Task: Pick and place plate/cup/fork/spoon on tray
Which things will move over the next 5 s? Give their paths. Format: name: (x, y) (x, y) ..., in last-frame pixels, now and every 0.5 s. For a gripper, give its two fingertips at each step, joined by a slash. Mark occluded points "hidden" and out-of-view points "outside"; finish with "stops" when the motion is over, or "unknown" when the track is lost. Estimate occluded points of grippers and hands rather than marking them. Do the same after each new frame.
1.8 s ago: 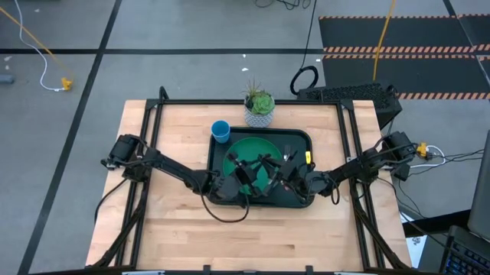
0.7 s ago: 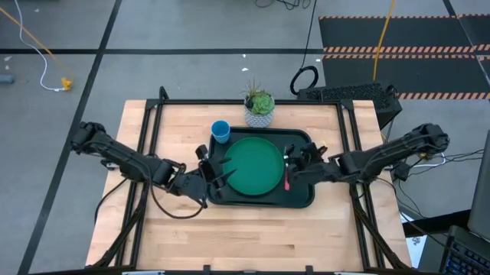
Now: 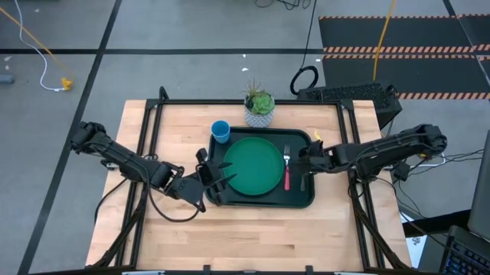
robot's right gripper: (299, 165)/(300, 165) (296, 169)/(296, 169) (296, 166)/(296, 166) (296, 164)/(296, 164) (297, 164)/(298, 164) (297, 163)/(298, 163) (297, 163)/(299, 163) (294, 163)/(299, 163) (297, 176)/(301, 176) (301, 178)/(305, 178) (297, 181)/(301, 180)

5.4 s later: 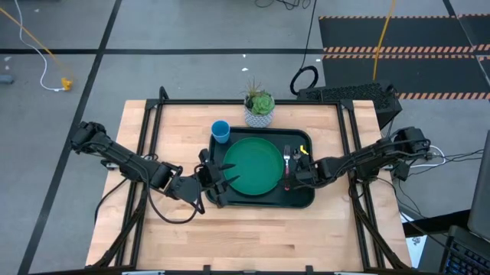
robot's left gripper: (236, 165)/(240, 176) (236, 165)/(240, 176) (236, 165)/(240, 176) (229, 163)/(232, 173) (221, 157)/(224, 167) (219, 174)/(219, 179) (204, 170)/(204, 170) (202, 163)/(202, 164) stops
robot's right gripper: (295, 181)/(299, 181) (294, 181)/(298, 181) (289, 173)/(292, 172) (282, 166)/(282, 163) (279, 163)/(279, 163) (279, 170)/(279, 170) (293, 168)/(293, 168) (301, 173)/(301, 173) (308, 171)/(308, 171) stops

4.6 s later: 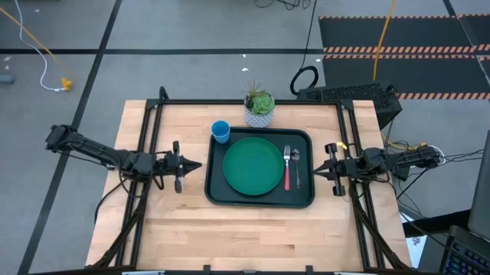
robot's left gripper: (202, 165)/(202, 166) (202, 165)/(202, 166) (202, 165)/(202, 166) (202, 166)/(202, 167) (201, 173)/(201, 174) (199, 166)/(199, 167) (197, 160)/(197, 160) (195, 159)/(195, 159) (193, 163)/(193, 163) (194, 166)/(194, 167) (191, 158)/(191, 158)

